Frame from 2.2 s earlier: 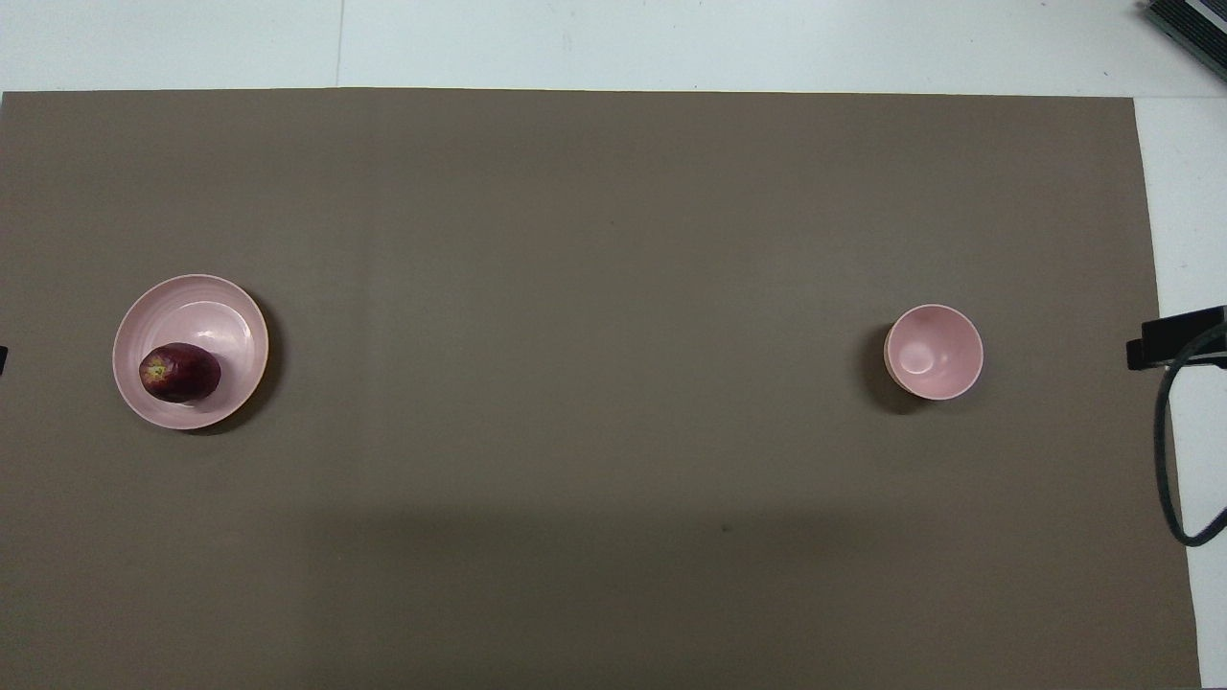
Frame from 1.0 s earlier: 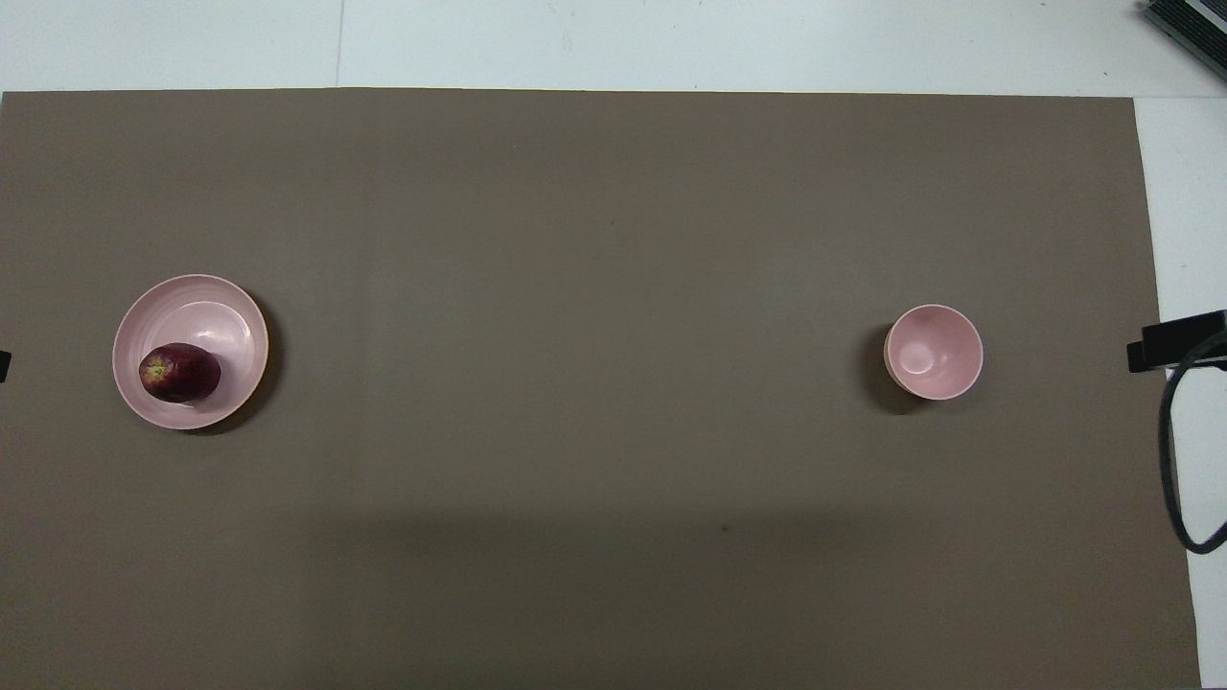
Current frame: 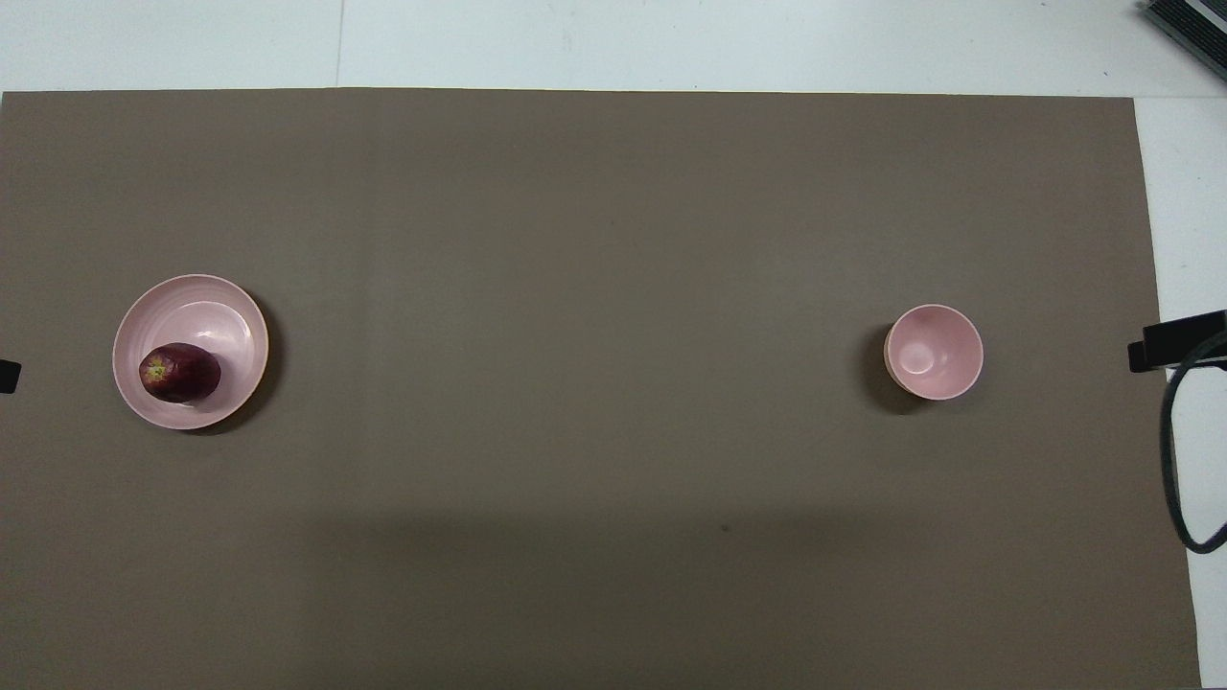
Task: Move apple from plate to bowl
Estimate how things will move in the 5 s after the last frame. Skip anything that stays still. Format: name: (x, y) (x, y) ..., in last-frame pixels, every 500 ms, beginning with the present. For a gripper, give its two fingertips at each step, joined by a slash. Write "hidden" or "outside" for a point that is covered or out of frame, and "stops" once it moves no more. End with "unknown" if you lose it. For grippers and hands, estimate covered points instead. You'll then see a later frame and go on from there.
dark red apple: (180, 372) (180, 372) (180, 372) (180, 372) (180, 372) (181, 372) (183, 369) (241, 372) (376, 384) (500, 384) (571, 367)
robot's left gripper: outside (82, 368)/outside (140, 368)/(50, 365) (151, 365)/(69, 365) (194, 358)/(119, 358) (198, 366)/(130, 367) (191, 359)/(139, 359) (237, 365)/(183, 361) (404, 376)/(356, 380) (510, 365)/(469, 379) (578, 334)/(543, 357)
robot's right gripper: outside/(1140, 358) outside/(1140, 358) outside/(1140, 358) outside/(1140, 358) outside/(1140, 358) outside/(1140, 358) outside/(1140, 358) outside/(1136, 359) (1184, 386)/(1084, 364) (1001, 402)/(923, 348) (871, 396)/(822, 316)

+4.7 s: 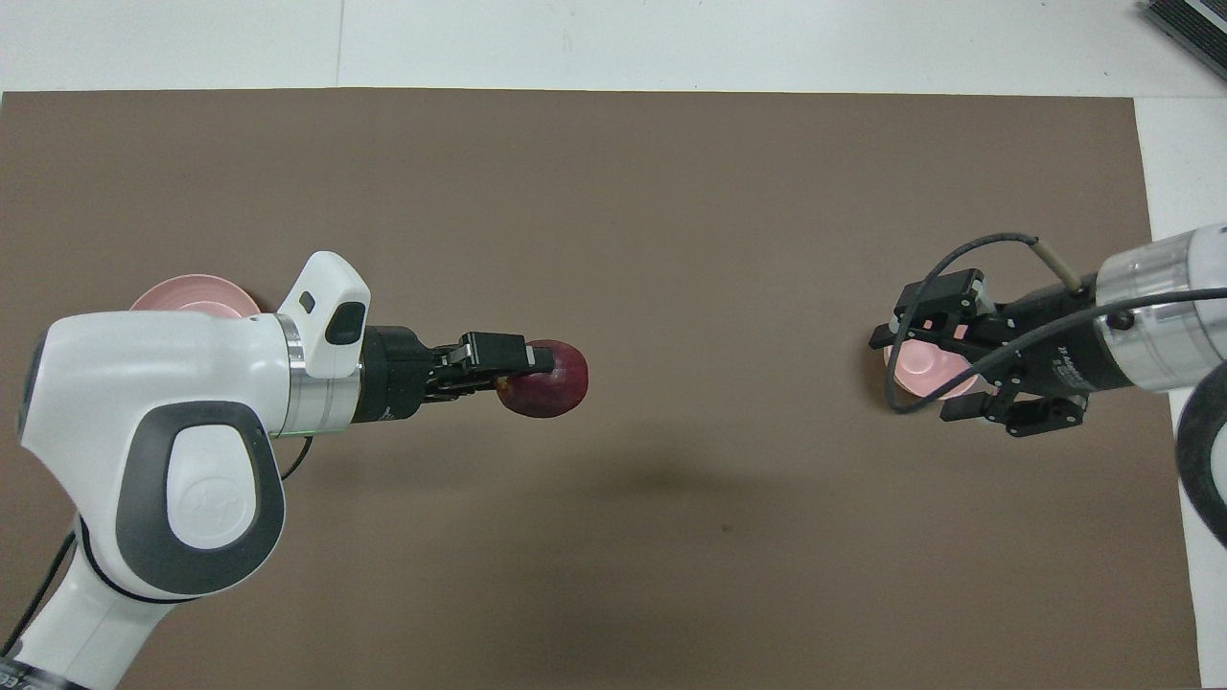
dark red apple: (543, 378) (598, 358) (630, 347) (631, 347) (633, 349) (634, 352) (635, 350) (668, 334) (772, 349) (912, 351) (940, 345)
robot's left gripper: (546, 354)/(509, 372) (607, 329)/(574, 355) (626, 323)/(593, 349) (628, 323)/(594, 350) (630, 325)/(596, 351) (632, 327)/(598, 353) (632, 326)/(598, 352) (627, 301)/(579, 337) (607, 302)/(560, 339) (520, 363)/(454, 374) (388, 356)/(308, 354)
robot's right gripper: (936, 407)/(872, 340) (816, 381)/(781, 292) (738, 381)/(712, 289) (690, 390)/(664, 298) (651, 399)/(624, 308) (641, 389)/(619, 315) (641, 387)/(620, 314) (673, 368)/(652, 295) (782, 368)/(737, 316) (936, 345)/(878, 329) (969, 327)/(913, 327)

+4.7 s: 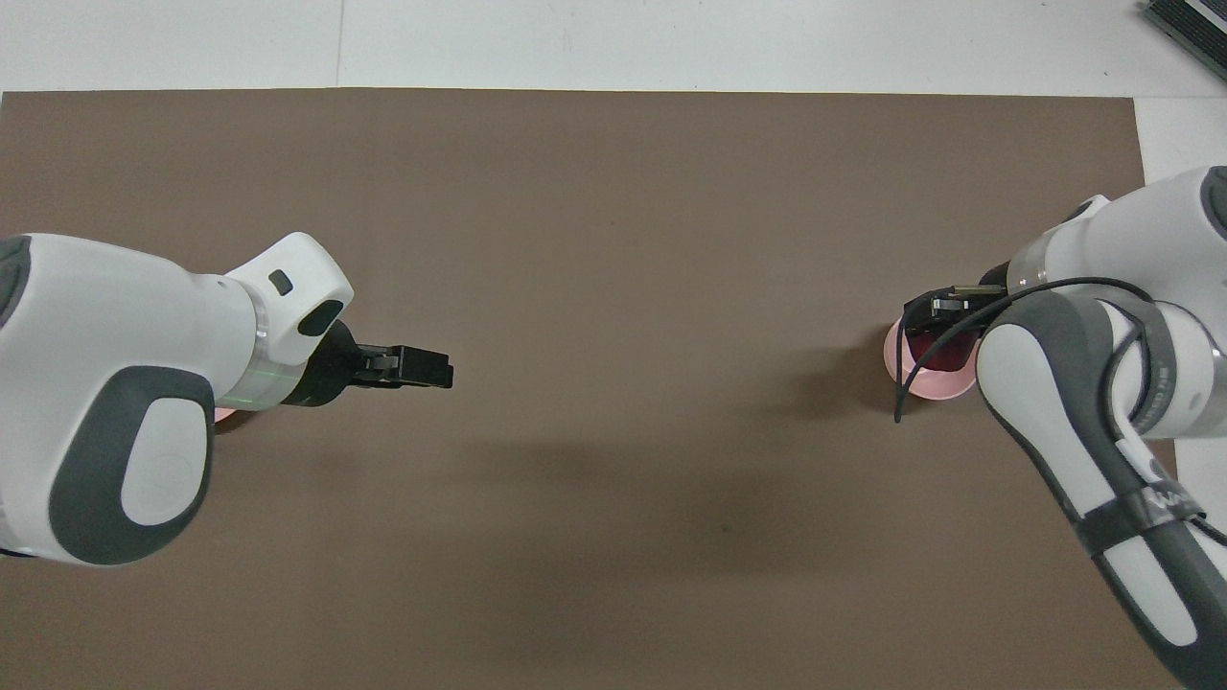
robot's left gripper: (443, 375)/(369, 377) (361, 346)/(278, 341) (206, 323)/(104, 311) (71, 355)/outside (40, 354)/outside stops
robot's right gripper: (966, 330)/(907, 327) (963, 327)/(908, 327) (964, 338)/(910, 338) (953, 341)/(900, 341) (950, 343)/(897, 343) (948, 345)/(895, 345) (958, 342)/(892, 342) (999, 313)/(925, 315) (1112, 318)/(1020, 321) outside/(1143, 336) outside/(1178, 347)

